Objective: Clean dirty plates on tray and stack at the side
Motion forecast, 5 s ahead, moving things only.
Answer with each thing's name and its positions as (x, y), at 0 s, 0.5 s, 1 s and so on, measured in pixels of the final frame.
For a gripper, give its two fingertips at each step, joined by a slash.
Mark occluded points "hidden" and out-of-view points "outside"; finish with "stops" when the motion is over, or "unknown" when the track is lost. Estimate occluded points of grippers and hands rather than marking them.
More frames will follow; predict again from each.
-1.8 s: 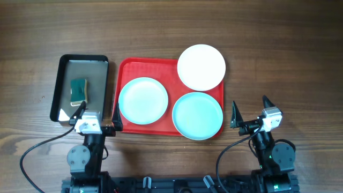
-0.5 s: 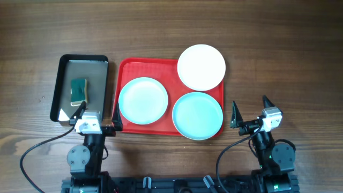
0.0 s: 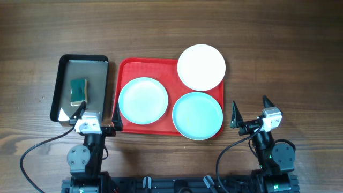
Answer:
robot's left gripper: (86, 101)/(116, 102) (86, 101)/(116, 102) (77, 97)/(108, 96) (64, 85)/(98, 83) (48, 74)/(84, 64) (60, 66)/(93, 58) (72, 69)/(98, 60) (64, 78)/(83, 67) (69, 80)/(87, 69) (67, 80)/(88, 66) (66, 80)/(89, 64)
robot's right gripper: (234, 101)/(262, 96) (237, 98)/(267, 93) (244, 96)/(277, 88) (243, 88)/(278, 76) (224, 58)/(253, 46) (210, 49)/(233, 49) (177, 67)/(196, 65) (169, 88)/(178, 87) (165, 90)/(173, 90) (159, 91)/(164, 91) (158, 90)/(164, 89)

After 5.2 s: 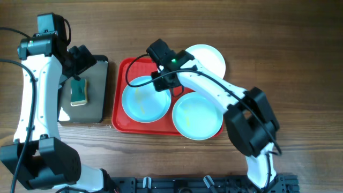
light blue plate: (146, 99) (146, 99) (146, 97) (144, 86) stops
robot's left gripper: (65, 80)/(90, 64) (65, 80)/(90, 64) (66, 79)/(89, 64) (68, 82)/(90, 68) (71, 86)/(92, 73) (75, 82)/(92, 75) (68, 91)/(84, 84) (70, 93)/(83, 88) (76, 91)/(86, 89) stops
robot's right gripper: (159, 85)/(167, 82) (163, 88)/(172, 86) (167, 93)/(168, 93) (168, 86)/(169, 86) stops

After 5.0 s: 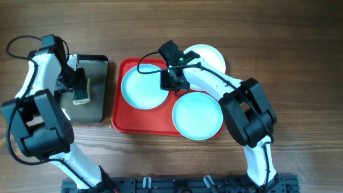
green and yellow sponge: (81, 91) (81, 91) (81, 91) (81, 92) (81, 91) (91, 83) (109, 74) (131, 80) (137, 88) (148, 90) (143, 87)
robot's left gripper: (75, 90)/(86, 88) (79, 88)/(87, 87) (78, 88)/(87, 87) (80, 89)/(87, 88) (83, 90)/(83, 90) (83, 85)/(83, 85) (117, 70)/(118, 70) (130, 82)/(130, 82) (136, 82)/(137, 82) (153, 93)/(154, 93) (143, 71)/(143, 71)

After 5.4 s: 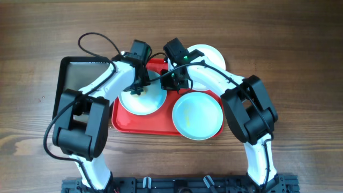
light blue plate: (143, 92) (143, 90) (143, 89) (144, 88) (146, 87) (146, 86) (144, 88) (143, 91) (142, 91) (143, 90) (144, 88)
green and yellow sponge: (140, 84) (145, 81) (152, 88) (155, 88) (155, 84) (155, 80) (153, 80) (148, 86) (136, 91) (146, 87) (146, 78)
robot's left gripper: (137, 85)/(137, 85) (151, 83)/(151, 83) (139, 96)/(139, 96) (147, 77)/(147, 77) (145, 97)/(145, 97) (141, 77)/(141, 77) (159, 89)/(159, 89) (134, 91)/(134, 91) (139, 80)/(139, 80) (150, 93)/(150, 93) (142, 75)/(142, 75)

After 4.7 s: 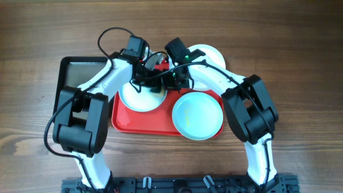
light blue plate: (143, 90) (143, 88) (142, 90) (148, 90) (165, 86) (161, 67) (160, 62) (158, 73) (163, 93) (234, 65) (251, 79)
green and yellow sponge: (157, 84) (133, 81) (122, 71) (116, 64) (116, 63) (116, 63) (116, 63) (115, 63) (115, 63) (124, 66) (126, 66)
robot's left gripper: (161, 82)/(161, 82) (129, 80)/(129, 80) (113, 52)/(113, 52) (114, 57)/(114, 57) (114, 56)/(114, 56) (114, 56)/(114, 56) (114, 56)/(114, 56) (114, 56)/(114, 56) (113, 56)/(113, 55) (123, 59)/(123, 59) (124, 59)/(124, 59)
robot's right gripper: (166, 88)/(166, 88) (165, 87)/(166, 87) (166, 88)/(166, 88) (171, 86)/(171, 86) (183, 74)/(183, 74) (178, 65)/(178, 65) (174, 64)/(174, 64) (172, 66)/(172, 66) (177, 76)/(177, 76) (262, 57)/(263, 58) (275, 100)/(275, 100)

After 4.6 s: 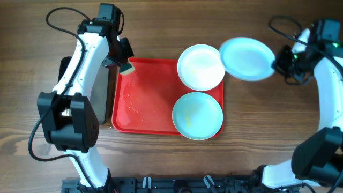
light blue plate: (248, 59) (251, 84) (253, 94) stops
mint green plate: (197, 116) (197, 116) (197, 116) (197, 116) (196, 114) (190, 110) (167, 100) (150, 93) stops
green and yellow sponge: (126, 66) (126, 66) (126, 65) (126, 64) (126, 64) (126, 64) (126, 64) (128, 67) (134, 81) (141, 94) (151, 92)
robot's left gripper: (124, 60)/(124, 60) (124, 59)/(124, 59) (124, 58)/(124, 58) (124, 57)/(124, 57) (124, 58)/(124, 57) (124, 57)/(124, 57) (124, 57)/(124, 57) (124, 57)/(125, 57) (128, 66)/(128, 66) (138, 92)/(138, 92) (164, 100)/(164, 100)
robot's right gripper: (273, 68)/(273, 68) (273, 107)/(273, 107) (261, 89)/(268, 94) (217, 108)/(225, 110) (218, 110)/(224, 111) (213, 116)/(213, 116) (179, 101)/(179, 101) (172, 96)/(177, 96) (172, 94)/(173, 94) stops

